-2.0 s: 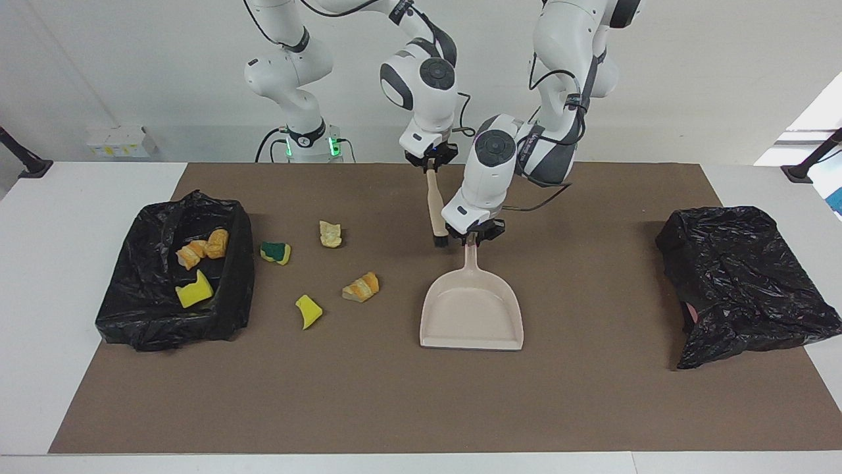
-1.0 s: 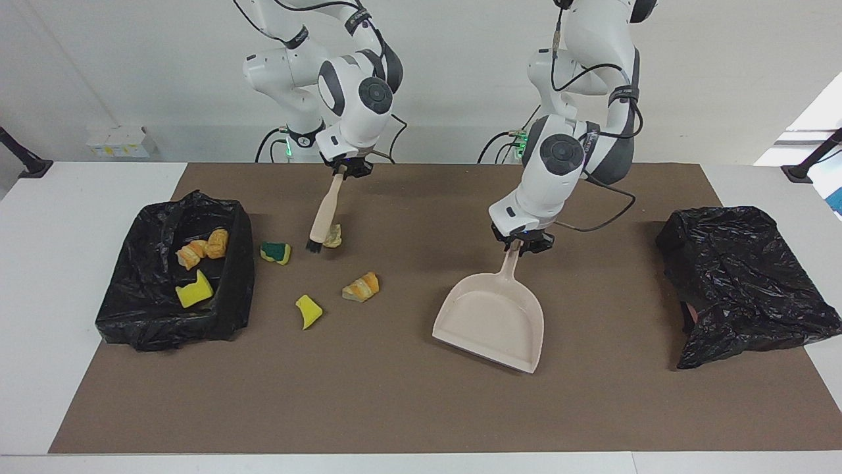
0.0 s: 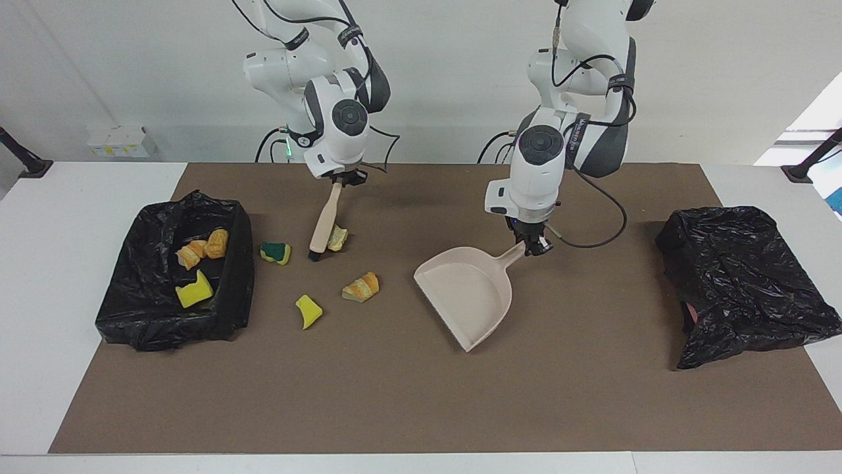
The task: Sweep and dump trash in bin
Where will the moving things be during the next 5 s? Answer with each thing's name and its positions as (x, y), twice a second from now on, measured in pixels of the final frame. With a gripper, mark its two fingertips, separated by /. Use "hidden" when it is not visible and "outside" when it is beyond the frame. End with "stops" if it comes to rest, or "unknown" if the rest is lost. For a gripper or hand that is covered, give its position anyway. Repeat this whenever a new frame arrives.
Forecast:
beige hand brush: (324, 224) (353, 232) (386, 232) (409, 226) (383, 236) (342, 269) (340, 284) (367, 272) (390, 252) (348, 250) (297, 272)
beige dustpan: (467, 291) (445, 267) (437, 258) (431, 260) (434, 265) (434, 268) (437, 269) (437, 269) (434, 271) (429, 273) (427, 272)
pale yellow bread piece: (337, 238) (368, 246) (396, 250) (433, 249) (442, 254) (442, 254) (444, 254) (444, 254) (442, 256) stops
orange striped croissant piece: (360, 287) (360, 287) (360, 287) (360, 287) (360, 287) (360, 287) (367, 284) (390, 275) (413, 266) stops
robot's left gripper: (520, 245)/(528, 254) (504, 235)/(509, 245) (494, 231)/(498, 241) (492, 237)/(495, 246) (496, 239)/(500, 249) (494, 237)/(499, 247) (495, 232)/(501, 241) (493, 231)/(499, 240) (491, 235)/(497, 244) (487, 240)/(493, 249) (485, 240)/(490, 249)
robot's right gripper: (336, 182)/(344, 185) (367, 188)/(375, 191) (391, 191)/(400, 193) (406, 185)/(415, 184) (372, 195)/(381, 195) (321, 229)/(330, 229) (323, 244)/(333, 243) (348, 224)/(357, 222) (380, 202)/(389, 200) (335, 199)/(345, 198) (295, 224)/(305, 224)

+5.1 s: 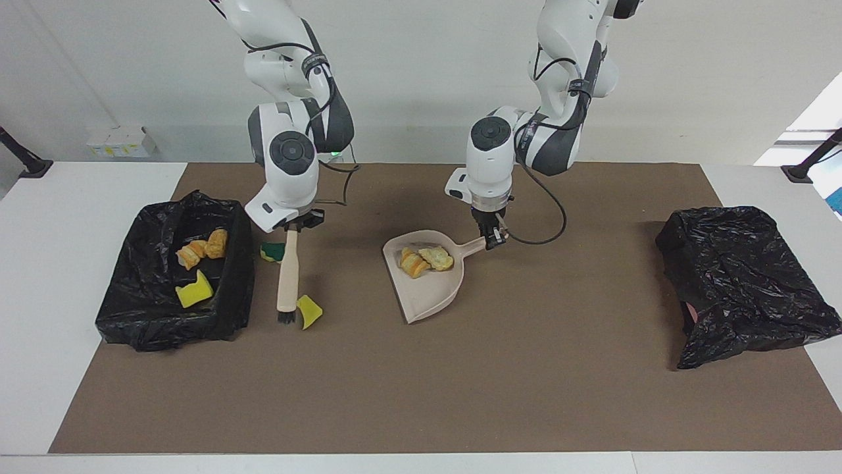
beige hand brush: (288, 278) (283, 301) (373, 274) (355, 257) (287, 246) (264, 242) (257, 240) (262, 241) (297, 243) (348, 249) (386, 246)
yellow sponge piece: (309, 311) (309, 311) (388, 283) (438, 283) stops
green and yellow sponge piece: (275, 253) hidden (275, 253) (275, 253) (275, 253) (275, 253) (275, 253) (282, 252) (312, 257) (363, 270) (403, 269)
robot's right gripper: (284, 231)/(295, 232) (278, 254)/(288, 254) (360, 228)/(370, 226) (357, 210)/(367, 208) (290, 198)/(301, 198) (263, 198)/(273, 199) (252, 197)/(262, 198) (250, 198)/(260, 199) (305, 200)/(314, 201) (362, 206)/(370, 207) (393, 201)/(402, 201)

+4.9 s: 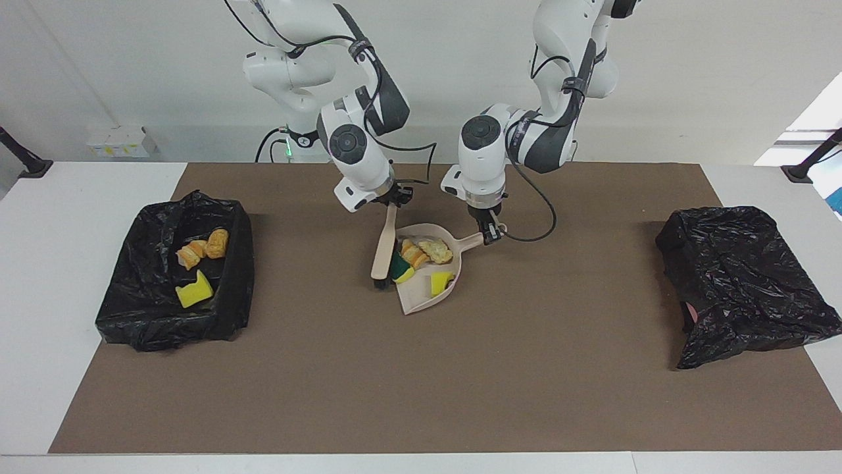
beige hand brush: (384, 248) (393, 242) (397, 240) (395, 233) (396, 227) (410, 218) (417, 207) (424, 202) (431, 199) (435, 198) (437, 191)
beige dustpan: (424, 265) (425, 267) (434, 282) (439, 287) (451, 291) (489, 290) (562, 277) (638, 252) (711, 230) (762, 238) (781, 251)
pale yellow bread piece: (434, 250) (435, 254) (444, 268) (447, 271) (459, 275) (499, 274) (572, 262) (647, 241) (720, 219) (772, 224) (779, 239)
orange striped croissant piece: (414, 254) (417, 258) (423, 266) (425, 266) (434, 270) (471, 269) (541, 256) (615, 233) (687, 212) (735, 220) (745, 236)
yellow sponge piece: (441, 282) (441, 286) (451, 301) (455, 305) (468, 312) (509, 315) (581, 302) (655, 277) (730, 253) (782, 260) (789, 277)
green and yellow sponge piece: (401, 269) (409, 269) (415, 274) (427, 285) (440, 291) (479, 291) (553, 276) (630, 252) (704, 229) (751, 238) (756, 258)
robot's left gripper: (484, 235)/(488, 244) (484, 240)/(489, 249) (493, 252)/(498, 261) (497, 256)/(502, 265) (512, 262)/(517, 272) (559, 262)/(565, 273) (638, 255)/(646, 267) (720, 238)/(727, 249) (793, 210)/(801, 221) outside outside
robot's right gripper: (389, 204)/(398, 205) (389, 199)/(399, 198) (388, 198)/(397, 197) (383, 191)/(392, 189) (385, 185)/(395, 183) (398, 176)/(408, 176) (416, 161)/(425, 161) (422, 160)/(430, 160) (425, 160)/(433, 160) (428, 159)/(436, 159) (423, 160)/(440, 159)

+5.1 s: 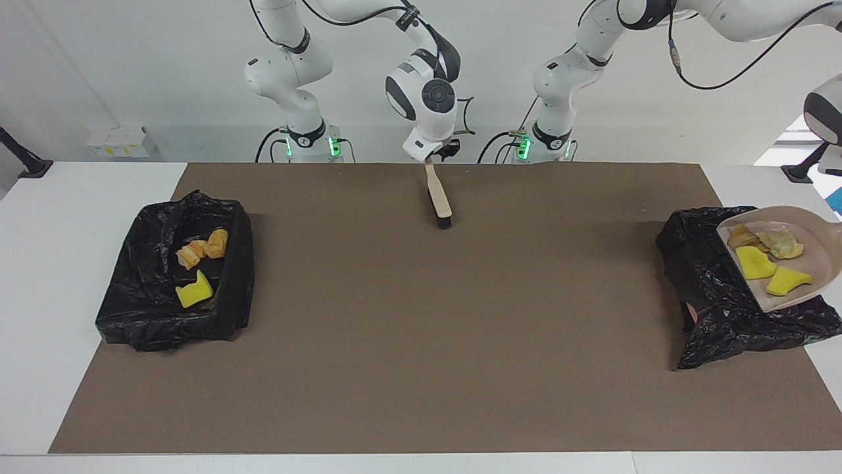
beige dustpan: (784, 254) (801, 239) (806, 231) (751, 255) (678, 271) (614, 278) (562, 276) (502, 270) (466, 291) (453, 307) (450, 311)
pale yellow bread piece: (779, 242) (728, 249) (705, 252) (705, 252) hidden (705, 252) stops
orange striped croissant piece: (746, 240) (739, 252) (735, 258) hidden (735, 258) stops
yellow sponge piece: (788, 280) (771, 285) (766, 288) hidden (766, 288) stops
green and yellow sponge piece: (755, 262) (734, 272) (725, 276) (725, 276) hidden (725, 276) stops
robot's left gripper: outside outside outside (834, 196)/outside (741, 215)/(754, 225) (652, 210)/(667, 217) (572, 201)/(586, 205) (502, 197)/(516, 199) (460, 227)/(473, 228) (442, 242)/(454, 243) (436, 247)/(453, 247)
robot's right gripper: (423, 161)/(442, 159) (404, 168)/(438, 168) (375, 174)/(413, 173) (317, 169)/(359, 170) (265, 164)/(311, 170) (244, 168)/(292, 173) (237, 173)/(284, 178) (235, 173)/(282, 178) (225, 175)/(273, 179) stops

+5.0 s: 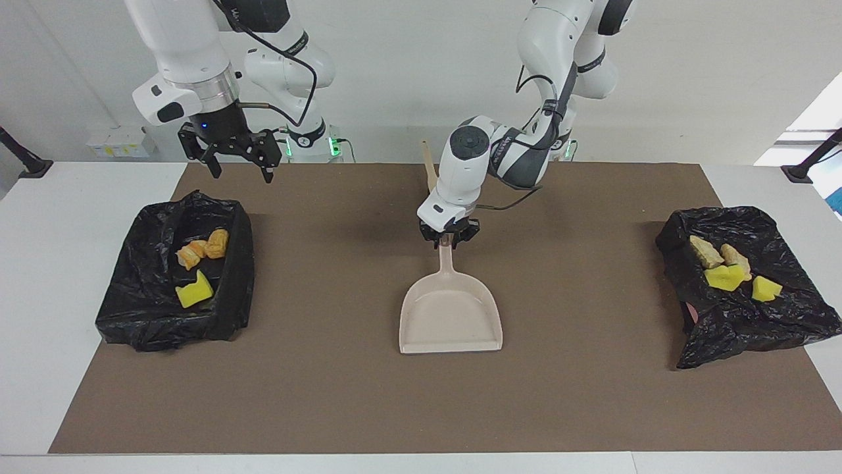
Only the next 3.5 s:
robot's left gripper: (436, 247)/(452, 247) (449, 251)/(485, 249) (523, 268)/(561, 265) (598, 258)/(639, 258) (631, 223)/(675, 226) (636, 199)/(682, 203) (640, 185)/(686, 188) (638, 184)/(685, 187)

